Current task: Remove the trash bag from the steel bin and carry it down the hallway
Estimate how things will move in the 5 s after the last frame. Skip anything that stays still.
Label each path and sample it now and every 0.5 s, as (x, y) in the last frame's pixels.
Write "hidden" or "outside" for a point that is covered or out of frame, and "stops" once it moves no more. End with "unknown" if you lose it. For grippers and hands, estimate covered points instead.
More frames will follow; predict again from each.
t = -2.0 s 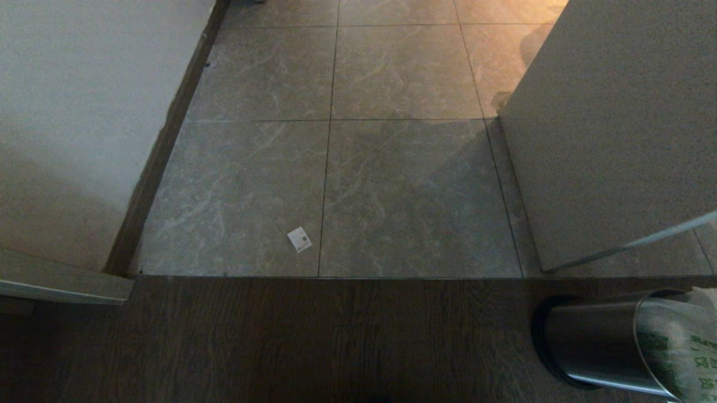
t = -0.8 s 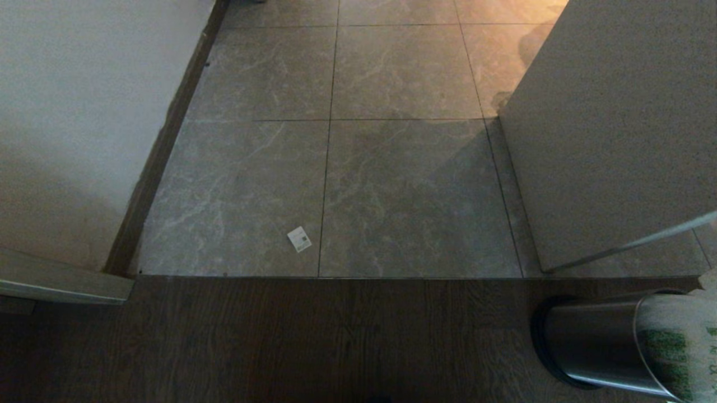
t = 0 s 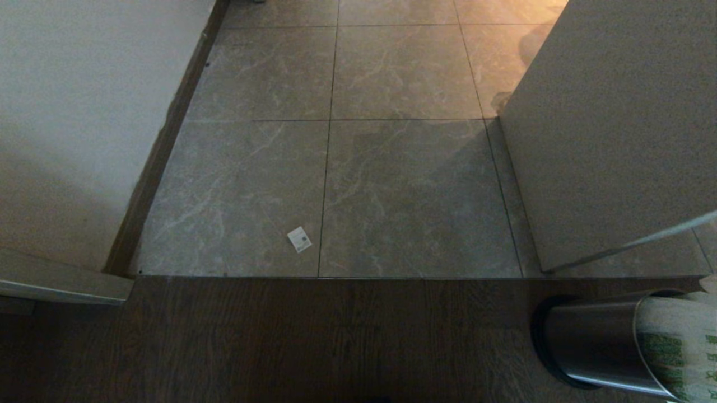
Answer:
white plastic trash bag with green print: (681, 343) (681, 345) (682, 345) (682, 346) (690, 336) (653, 324) (635, 333) (626, 352) (620, 367) stops

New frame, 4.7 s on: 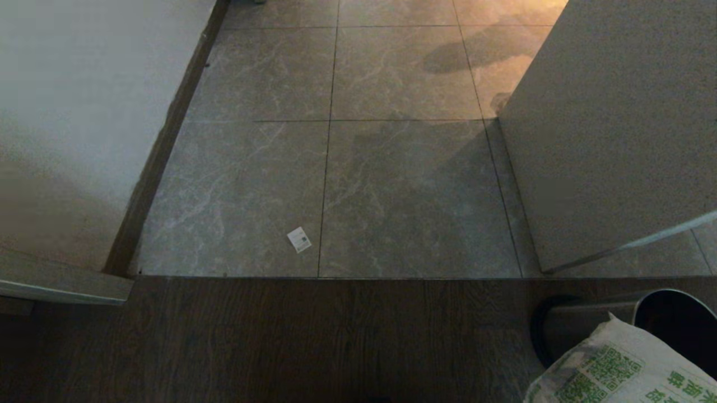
white plastic trash bag with green print: (621, 372) (624, 372) (622, 374) (622, 374) (624, 375) (629, 378) (634, 381) stops

